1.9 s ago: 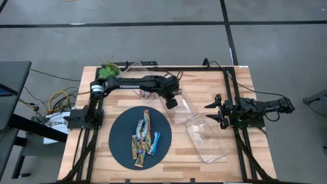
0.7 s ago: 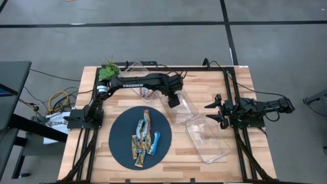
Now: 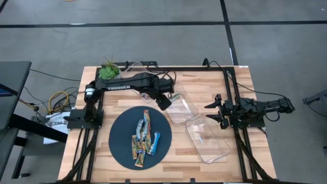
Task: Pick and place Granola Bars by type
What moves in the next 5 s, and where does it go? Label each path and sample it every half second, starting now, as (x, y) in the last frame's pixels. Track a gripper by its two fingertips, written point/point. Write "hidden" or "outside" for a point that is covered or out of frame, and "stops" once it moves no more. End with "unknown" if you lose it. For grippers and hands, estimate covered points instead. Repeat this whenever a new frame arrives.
green and yellow granola bar: (145, 131) (145, 131) (145, 131) (145, 131) (145, 131) (145, 131) (145, 131) (146, 126) (152, 113) (162, 98) (170, 91)
robot's left gripper: (158, 95)/(161, 99) (148, 109)/(152, 113) (140, 124)/(145, 128) (141, 128)/(146, 131) (142, 130)/(146, 133) (143, 131)/(147, 134) (145, 134)/(146, 135) (150, 129)/(150, 129) (163, 111)/(163, 111) (166, 97)/(166, 97) (171, 95)/(171, 96)

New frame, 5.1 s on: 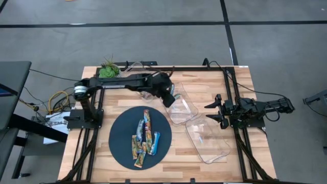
green and yellow granola bar: (171, 91) (175, 98) (176, 104) (176, 105) (177, 108) stops
robot's left gripper: (171, 95)/(171, 96) (175, 99)/(175, 99) (174, 103)/(174, 104) (174, 102)/(175, 104) (174, 101)/(175, 104) (172, 98)/(174, 102) (156, 102)/(160, 104) (161, 104)/(164, 107) (149, 116)/(153, 117) (145, 117)/(148, 118) (144, 119)/(150, 121)

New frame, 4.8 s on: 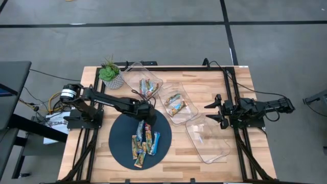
red granola bar: (147, 120) (148, 120) (148, 121) (151, 120) (158, 118) (163, 118) (163, 111) (151, 97) (136, 83) (135, 84) hidden
blue granola bar: (140, 130) (141, 131) (142, 131) (144, 131) (146, 132) stops
robot's left gripper: (145, 119)/(149, 120) (145, 119)/(151, 122) (147, 121)/(152, 123) (149, 121)/(151, 122) (158, 120)/(159, 121) (167, 118)/(169, 119) (168, 111)/(169, 111) (154, 89)/(155, 90) (139, 78)/(141, 79) (146, 81)/(148, 82) (156, 105)/(157, 106)

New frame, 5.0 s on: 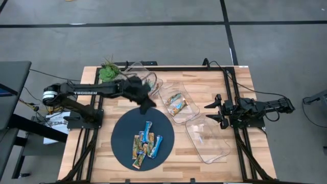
blue granola bar: (147, 132) (147, 132) (147, 132) (147, 132) (147, 132) (147, 132) (146, 132) (153, 124) (172, 106) (188, 98) (190, 99)
robot's left gripper: (156, 105)/(157, 106) (150, 123)/(150, 124) (140, 130)/(143, 134) (144, 129)/(148, 134) (146, 126)/(151, 131) (145, 127)/(150, 131) (146, 129)/(148, 131) (153, 129)/(154, 130) (178, 105)/(178, 107) (190, 99)/(190, 100) (191, 99)/(191, 100)
robot's right gripper: (206, 115)/(204, 108) (206, 115)/(204, 108) (206, 115)/(204, 108) (206, 115)/(204, 108) (206, 115)/(204, 108) (206, 115)/(204, 108) (206, 116)/(204, 108) (206, 115)/(204, 108) (211, 100)/(207, 99) (208, 98)/(204, 97) (194, 95)/(192, 92)

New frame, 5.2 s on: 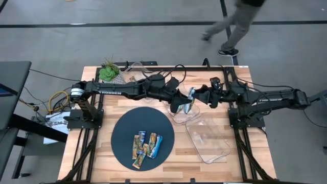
blue granola bar: (190, 100) (189, 99) (199, 113) (208, 128) (207, 132) (201, 131) stops
robot's left gripper: (191, 99)/(191, 100) (188, 98)/(189, 99) (179, 106)/(181, 109) (167, 112)/(170, 117) (163, 118)/(167, 124) (162, 120)/(166, 127) (160, 121)/(164, 128) (148, 132)/(153, 138) (147, 135)/(151, 141) (145, 139)/(150, 144) (145, 138)/(151, 143)
robot's right gripper: (192, 93)/(189, 91) (187, 93)/(187, 93) (192, 101)/(192, 100) (202, 127)/(202, 126) (201, 133)/(201, 132) (199, 135)/(201, 131) (201, 126)/(201, 119) (204, 120)/(204, 114) (209, 116)/(206, 111) (213, 114)/(210, 107) (209, 116)/(207, 108)

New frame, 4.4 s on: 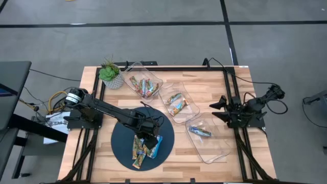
green and yellow granola bar: (151, 144) (151, 144) (151, 144) (151, 144) (150, 144) (155, 138) (166, 119) (173, 101) stops
robot's left gripper: (146, 138)/(151, 143) (145, 138)/(150, 144) (144, 138)/(150, 143) (149, 142)/(155, 147) (148, 139)/(153, 143) (153, 139)/(155, 140) (168, 114)/(170, 115) (175, 92)/(176, 93) (176, 96)/(177, 98) (177, 96)/(178, 100) (180, 93)/(181, 98)
robot's right gripper: (213, 112)/(210, 106) (211, 116)/(208, 108) (208, 114)/(206, 107) (207, 117)/(205, 110) stops

